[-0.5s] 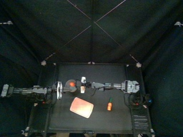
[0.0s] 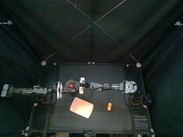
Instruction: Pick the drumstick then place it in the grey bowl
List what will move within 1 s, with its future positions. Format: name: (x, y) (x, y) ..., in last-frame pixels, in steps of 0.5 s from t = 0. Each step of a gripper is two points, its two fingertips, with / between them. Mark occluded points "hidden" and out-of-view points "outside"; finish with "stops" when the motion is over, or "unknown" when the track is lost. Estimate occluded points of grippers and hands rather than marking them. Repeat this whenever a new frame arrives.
robot's right gripper: (74, 90)/(75, 84) (81, 91)/(83, 85) (90, 92)/(91, 85)

